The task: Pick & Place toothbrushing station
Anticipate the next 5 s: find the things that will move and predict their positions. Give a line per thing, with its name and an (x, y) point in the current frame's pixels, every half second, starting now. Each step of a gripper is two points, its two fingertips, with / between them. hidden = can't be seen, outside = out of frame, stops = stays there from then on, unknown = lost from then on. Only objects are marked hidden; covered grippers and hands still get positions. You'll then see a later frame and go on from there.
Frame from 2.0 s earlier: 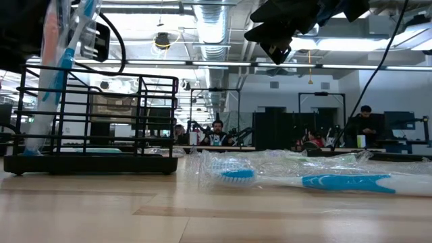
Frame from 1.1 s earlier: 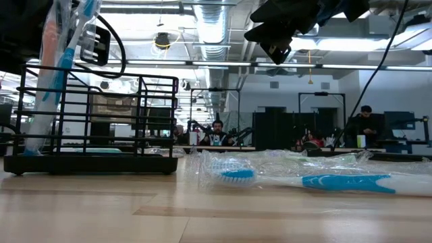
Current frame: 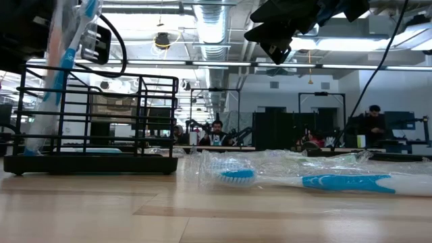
wrapped orange toothbrush: (53, 52) (45, 75) (35, 76) stops
robot's left gripper: (69, 2)/outside outside (128, 14)/(119, 5) (147, 55)/(145, 49) (152, 71)/(151, 65) stops
robot's right gripper: (252, 20)/(247, 36) (252, 20)/(247, 36) (252, 21)/(247, 36) (243, 50)/(242, 61) (258, 94)/(259, 101) (281, 119)/(284, 122) (294, 127)/(296, 128) (299, 135)/(301, 137) (304, 158)/(306, 158) (299, 156)/(303, 157) (292, 155)/(295, 155)

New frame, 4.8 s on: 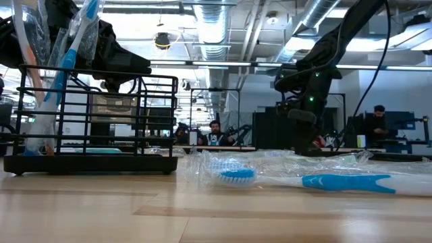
wrapped green toothbrush: (267, 156) (267, 156) (267, 156) (266, 155) (253, 144) (233, 128) (219, 106) (214, 83) (215, 68) (220, 64) (216, 61)
robot's left gripper: (152, 70)/(151, 64) (152, 70)/(151, 64) (152, 70)/(151, 64) (152, 70)/(151, 63) (152, 69)/(151, 63) (153, 67)/(152, 61) (153, 50)/(151, 43) (164, 31)/(162, 22) (195, 34)/(194, 24) (218, 36)/(217, 26) (220, 40)/(218, 25)
robot's right gripper: (294, 155)/(298, 156) (292, 155)/(295, 155) (295, 155)/(295, 155) (296, 156)/(296, 156) (281, 133)/(281, 133) (261, 103)/(261, 103) (246, 79)/(246, 79) (239, 54)/(239, 54) (236, 33)/(236, 33) (240, 28)/(240, 28) (238, 26)/(238, 26)

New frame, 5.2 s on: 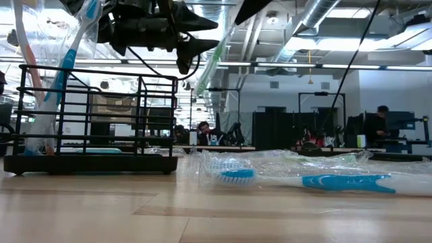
wrapped green toothbrush: (215, 59) (210, 54) (207, 51) (208, 52) (208, 53) (207, 53) (199, 47) (177, 26) (138, 13) (113, 8) (92, 17)
robot's left gripper: (220, 41)/(218, 26) (221, 39)/(219, 24) (222, 39)/(220, 25) (221, 36)/(221, 27) (221, 31)/(221, 30) (221, 32)/(221, 32) (213, 24)/(213, 24) outside outside outside outside
robot's right gripper: (235, 24)/(235, 24) (231, 21)/(231, 21) (228, 18)/(228, 18) (227, 16)/(227, 16) (227, 16)/(227, 16) (226, 15)/(226, 16) (229, 11)/(228, 13) (232, 10)/(231, 12) (235, 9)/(234, 13) (247, 23)/(246, 26) (272, 24)/(271, 28)

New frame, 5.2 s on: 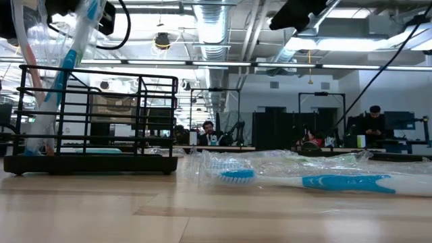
wrapped green toothbrush: (84, 21) (72, 20) (63, 33) (67, 45) (70, 58) (74, 76) (75, 84) (77, 84) (80, 84) stops
robot's left gripper: outside outside outside (77, 10)/(76, 9) (82, 26)/(78, 24) (87, 48)/(83, 46) (89, 48)/(82, 45) (98, 53)/(92, 50) (105, 56)/(84, 46) (129, 36)/(117, 26) (133, 31)/(125, 21)
robot's right gripper: (272, 25)/(270, 29) (268, 28)/(267, 32) (268, 27)/(267, 31) (268, 27)/(266, 31) (268, 27)/(266, 30) (268, 26)/(266, 30) (268, 26)/(266, 30) (268, 26)/(266, 30) (268, 26)/(266, 30) (269, 29)/(267, 33) (268, 49)/(268, 52)

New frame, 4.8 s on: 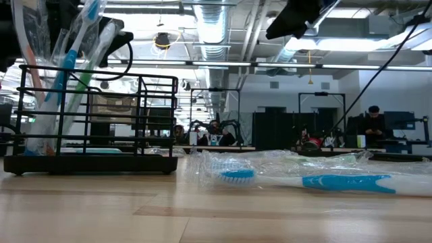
wrapped pale pink toothbrush: (240, 159) (240, 159) (240, 159) (240, 159) (240, 159) (240, 159) (240, 159) (239, 157) (232, 146) (222, 129) (205, 99)
robot's left gripper: (133, 35)/(125, 25) (138, 40)/(135, 31) (141, 45)/(140, 37) (141, 43)/(139, 35) (141, 43)/(139, 35) (141, 43)/(139, 35) (141, 43)/(139, 35) (141, 43)/(139, 35) (141, 43)/(139, 35) (141, 44)/(139, 36) (142, 46)/(141, 39)
robot's right gripper: (267, 34)/(266, 38) (265, 87)/(265, 88) (276, 125)/(276, 125) (279, 136)/(278, 135) (283, 149)/(281, 147) (282, 157)/(280, 154) (284, 162)/(282, 160) (284, 161)/(283, 161) (276, 148)/(276, 148) (267, 126)/(267, 126) (241, 91)/(241, 91)

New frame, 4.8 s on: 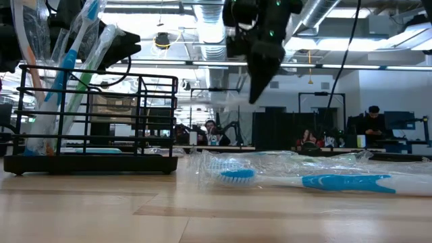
wrapped pale pink toothbrush: (207, 103) (200, 92) (193, 90) (185, 87) (180, 69) (176, 61) (174, 58) (170, 53) (170, 54) (172, 60) (166, 56)
robot's left gripper: (141, 47)/(141, 39) (150, 31)/(151, 27) (180, 24)/(183, 29) (182, 32)/(185, 40) (181, 34)/(184, 42) (179, 38)/(182, 47) (181, 33)/(183, 42) (183, 27)/(186, 34) (186, 27)/(187, 28) (189, 41)/(189, 41) (180, 42)/(180, 43)
robot's right gripper: (250, 103)/(250, 103) (236, 86)/(236, 86) (225, 77)/(225, 77) (209, 61)/(209, 61) (201, 35)/(201, 35) (198, 25)/(198, 25) (195, 21)/(195, 21) (191, 15)/(191, 15) (191, 14)/(191, 14) (196, 20)/(196, 22) (203, 22)/(203, 32)

